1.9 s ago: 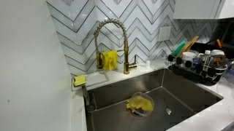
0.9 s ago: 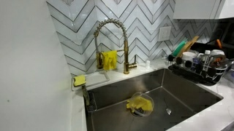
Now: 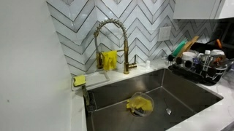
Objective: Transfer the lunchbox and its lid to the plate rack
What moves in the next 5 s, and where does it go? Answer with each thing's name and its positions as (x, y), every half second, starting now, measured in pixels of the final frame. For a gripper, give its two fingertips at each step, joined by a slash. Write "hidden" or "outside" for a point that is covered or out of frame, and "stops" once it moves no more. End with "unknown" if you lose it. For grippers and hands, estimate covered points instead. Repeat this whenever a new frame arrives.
translucent purple lunchbox lid: (232, 77) (232, 77) hidden hidden (229, 63) (229, 62) (226, 60) (221, 57) (218, 57) (214, 59) (208, 62)
gripper: outside outside outside outside outside outside (231, 44)/(231, 45) (221, 42)/(221, 43) (216, 45)/(216, 45) (210, 47)/(209, 48) (203, 51)/(203, 51)

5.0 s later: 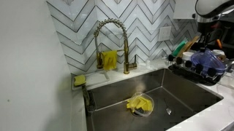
translucent purple lunchbox lid: (208, 62) (203, 64) (197, 65) stops
gripper: (203, 51)/(203, 51) (200, 51)/(198, 55) (201, 48)/(196, 55) (214, 41)/(205, 48) (226, 35)/(216, 42) outside/(225, 45) outside outside outside outside outside

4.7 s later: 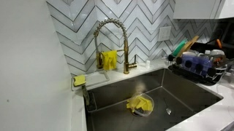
clear plastic lunchbox: hidden hidden (229, 79) (229, 78) hidden hidden hidden hidden hidden (226, 45) (218, 46)
gripper: outside outside outside outside outside outside outside outside outside outside outside/(233, 46)

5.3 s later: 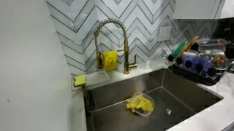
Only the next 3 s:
clear plastic lunchbox: (212, 47) (208, 49) (206, 50) (205, 50) stops
gripper: (227, 47)/(225, 46) (222, 49)/(220, 49) (222, 50)/(218, 49) (228, 50)/(214, 46) (232, 49)/(214, 44) outside/(225, 39) outside

